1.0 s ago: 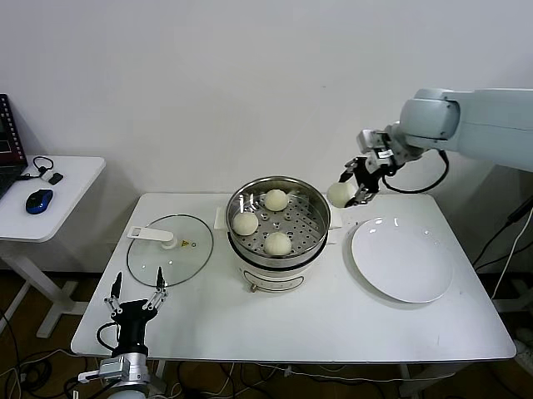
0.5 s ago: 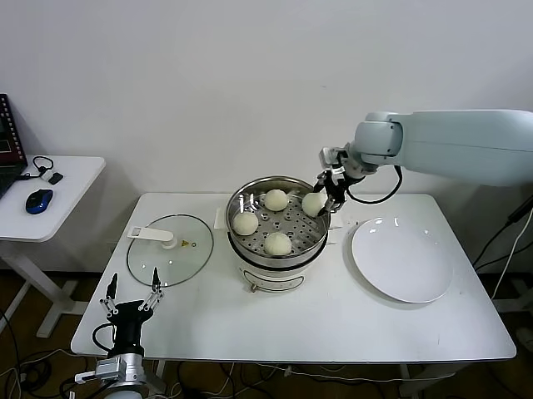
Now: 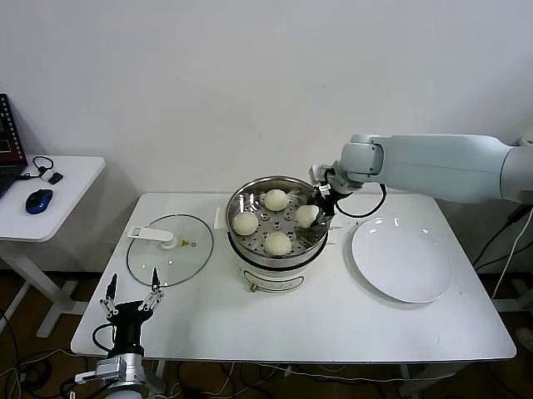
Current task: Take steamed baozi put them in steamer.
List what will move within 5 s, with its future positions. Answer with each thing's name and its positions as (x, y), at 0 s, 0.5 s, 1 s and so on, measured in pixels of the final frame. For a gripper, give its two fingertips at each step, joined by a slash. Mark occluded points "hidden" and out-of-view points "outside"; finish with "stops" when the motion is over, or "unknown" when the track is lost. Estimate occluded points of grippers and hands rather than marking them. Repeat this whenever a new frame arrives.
robot's right gripper: (309, 208)/(313, 228) (303, 211)/(307, 231) (301, 206)/(305, 232) (303, 199)/(308, 227) (322, 183)/(323, 211) (357, 175)/(347, 202) (384, 155)/(363, 180) (372, 152)/(345, 174) (416, 182)/(381, 191) (428, 240)/(392, 240) (412, 264)/(377, 263)

